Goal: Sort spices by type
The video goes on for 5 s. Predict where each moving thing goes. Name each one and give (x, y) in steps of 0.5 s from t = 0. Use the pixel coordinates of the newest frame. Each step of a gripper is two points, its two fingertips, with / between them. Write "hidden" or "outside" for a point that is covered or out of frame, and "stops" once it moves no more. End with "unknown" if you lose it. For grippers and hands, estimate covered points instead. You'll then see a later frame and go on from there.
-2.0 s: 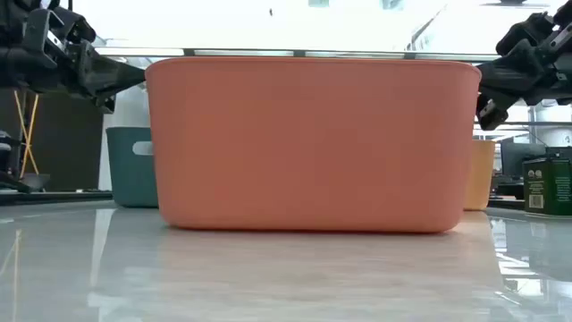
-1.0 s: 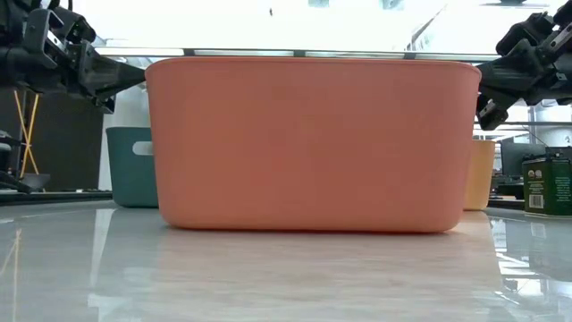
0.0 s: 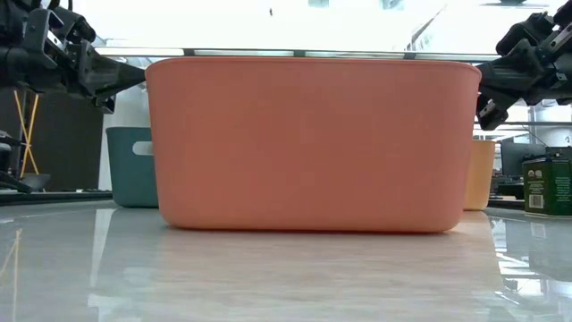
green spice tin: (548, 185) (548, 185) (548, 185) (548, 185) (548, 185) (548, 185) (547, 186) (546, 186) (534, 185) (518, 185) (505, 176)
robot's right gripper: (448, 100)/(448, 100) (448, 100)/(447, 100) (441, 99)/(441, 99) (436, 22)/(436, 22) (466, 89)/(468, 90) (518, 161)/(556, 154) (495, 171)/(532, 165) (506, 188)/(541, 176) (481, 195)/(514, 189) (480, 195)/(508, 191) (487, 189)/(499, 187)

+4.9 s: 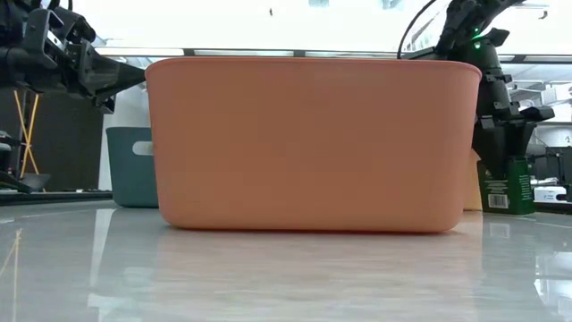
robot's left gripper: (148, 78)/(148, 78) (148, 78)/(148, 78) (148, 78)/(148, 78) (148, 78)/(148, 78) (148, 78)/(148, 78) (148, 78)/(148, 78) (148, 78)/(148, 78) (148, 69)/(148, 69) (129, 1)/(129, 1) outside outside
robot's right gripper: (487, 194)/(500, 192) (423, 96)/(433, 102) (427, 138)/(438, 137) (430, 176)/(440, 174) (425, 178)/(442, 175) (413, 143)/(428, 141) (332, 85)/(341, 95) (288, 57)/(297, 74) (277, 46)/(287, 65) (325, 89)/(334, 100) (397, 85)/(401, 95)

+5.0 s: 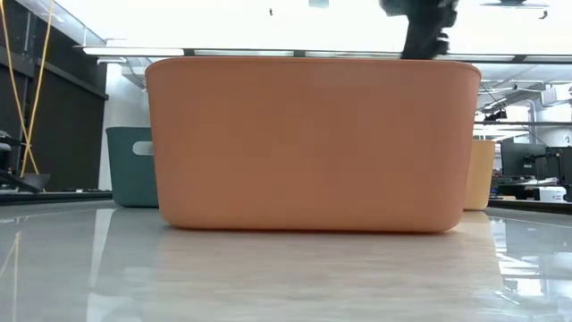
furikake seasoning jar: hidden hidden hidden hidden hidden (10, 146) (41, 157) stops
robot's left gripper: outside outside outside outside outside (15, 102)/(15, 102) (67, 67)/(67, 67) (69, 58)/(40, 39) (84, 95)/(26, 75) (83, 121)/(29, 115) (92, 131)/(40, 125)
robot's right gripper: (397, 85)/(401, 95) (405, 36)/(405, 51) (367, 61)/(367, 61) (365, 63)/(365, 63) (365, 63)/(365, 63) (365, 63)/(365, 63) (359, 58)/(359, 58) (352, 53)/(352, 53) (344, 51)/(353, 67) stops

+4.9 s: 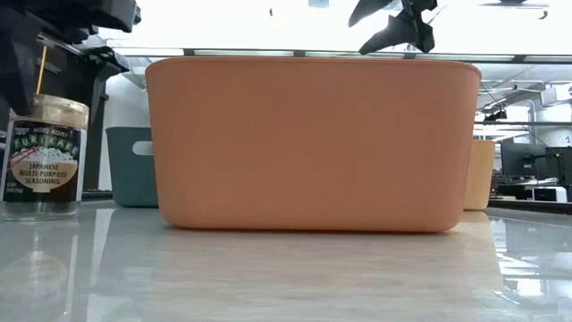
furikake seasoning jar: (45, 157) (39, 157) (48, 88) hidden hidden hidden hidden hidden hidden hidden hidden
robot's left gripper: (93, 129)/(41, 122) (86, 150)/(30, 146) (102, 81)/(62, 59) (183, 58)/(188, 57) (179, 124)/(195, 124) (170, 144)/(190, 145) (170, 142)/(191, 143) (169, 142)/(190, 143) (167, 141)/(191, 143) (167, 140)/(191, 142) (197, 126)/(219, 124)

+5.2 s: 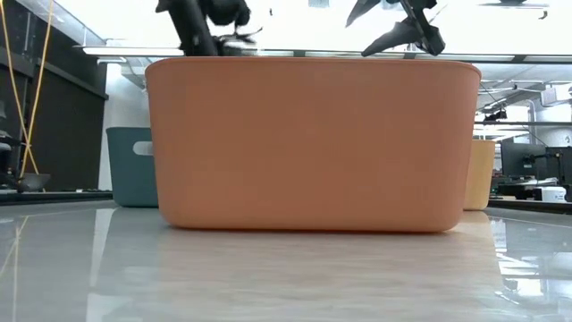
green spice tin: hidden hidden hidden hidden hidden hidden hidden hidden (17, 172) (35, 174) (35, 174)
robot's left gripper: (221, 115)/(240, 111) (113, 63)/(95, 31) outside outside outside outside outside outside (42, 130)/(42, 130) (88, 71)/(89, 71) (57, 106)/(84, 104)

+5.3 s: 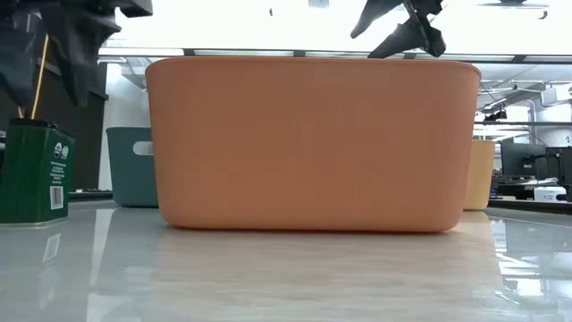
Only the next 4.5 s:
green spice tin: (35, 174) (29, 174) (46, 139) (117, 55) (211, 18) (240, 24) (242, 52) (258, 53) (276, 47) (289, 38)
robot's left gripper: (36, 115)/(85, 113) (19, 165)/(78, 160) (35, 166)/(60, 165) (123, 47)/(133, 37) (214, 30)/(220, 15) (241, 31)/(240, 18) (249, 74)/(244, 70) (256, 54)/(262, 49) (277, 49)/(284, 42) (288, 39)/(292, 34)
robot's right gripper: (346, 58)/(361, 78) (348, 60)/(363, 80) (347, 59)/(362, 79) outside/(344, 24) outside/(349, 13) outside/(350, 14) outside/(350, 17) outside/(349, 22) outside/(349, 24) (339, 0)/(347, 23)

